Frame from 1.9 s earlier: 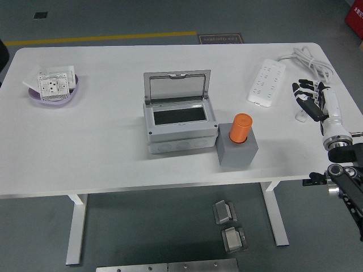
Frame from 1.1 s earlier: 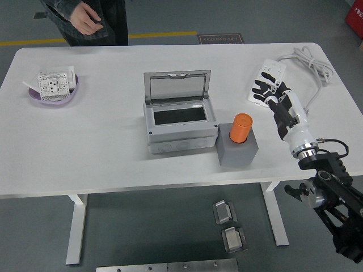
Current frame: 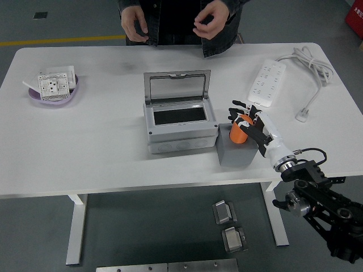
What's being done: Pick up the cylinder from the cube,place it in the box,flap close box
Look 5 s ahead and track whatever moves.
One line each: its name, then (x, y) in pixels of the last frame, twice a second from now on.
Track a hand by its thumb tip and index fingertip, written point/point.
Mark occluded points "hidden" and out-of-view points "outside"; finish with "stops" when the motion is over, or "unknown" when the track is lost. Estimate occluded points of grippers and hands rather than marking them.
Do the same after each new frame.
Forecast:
orange cylinder: (241, 128) (241, 129) (241, 129) (239, 130) (239, 131) (241, 130) (237, 119) (224, 101) (212, 95) (193, 105) (191, 103)
black and white robot hand: (235, 118)/(233, 102) (228, 122)/(235, 103) (225, 125)/(237, 101) (227, 126)/(230, 108) (228, 126)/(225, 120) (230, 126)/(227, 118) (224, 116)/(220, 108) (208, 101)/(204, 93) (192, 96)/(187, 89) (174, 111)/(168, 105) (172, 110)/(166, 105)
human hand on the left: (146, 32)/(147, 39) (139, 50)/(137, 57) (135, 50)/(133, 58) (133, 50)/(131, 58) (139, 52)/(136, 62) (163, 78)/(157, 86) (167, 85)/(161, 95) (166, 84)/(161, 97) stops
human hand on the right: (196, 20)/(195, 25) outside outside outside (193, 37)/(194, 42) (183, 63)/(186, 75) (180, 71)/(184, 90) (180, 70)/(184, 94) stops

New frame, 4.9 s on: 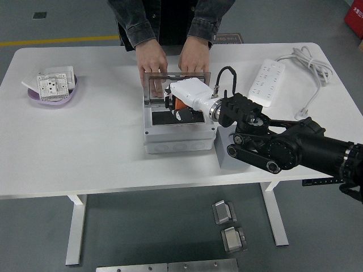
orange cylinder: (191, 104) (188, 101) (187, 104) (188, 107) (187, 107) (182, 111) (179, 117) stops
grey box with transparent flap: (178, 113) (178, 113) (178, 113) (178, 113) (178, 113) (178, 113) (178, 113) (178, 113) (178, 113) (178, 116) (179, 122)
black and white robot hand: (172, 111)/(166, 106) (170, 108)/(163, 102) (167, 110)/(161, 104) (167, 114)/(161, 107) (167, 110)/(159, 99) (166, 107)/(158, 90) (166, 99)/(159, 80) (171, 77)/(166, 56) (174, 77)/(171, 56) (174, 88)/(169, 67) (169, 101)/(164, 79)

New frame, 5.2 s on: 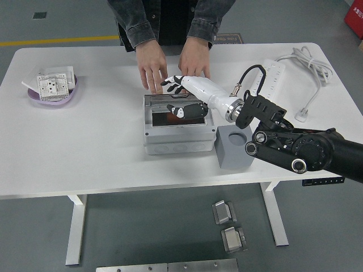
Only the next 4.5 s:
black and white robot hand: (167, 106)/(161, 84) (165, 119)/(162, 98) (178, 114)/(176, 91) (204, 99)/(205, 75) (235, 90)/(236, 62) (263, 89)/(253, 63) (290, 75)/(266, 74) (298, 71)/(266, 73) (302, 71)/(272, 73) (313, 70)/(288, 72)
human hand on the left: (165, 80)/(161, 97) (165, 81)/(161, 96) (140, 54)/(131, 66) (97, 15)/(86, 33) outside outside outside outside outside outside
human hand on the right: (180, 69)/(184, 93) (180, 69)/(184, 92) (176, 70)/(179, 82) (164, 61)/(168, 69) outside outside outside outside outside outside

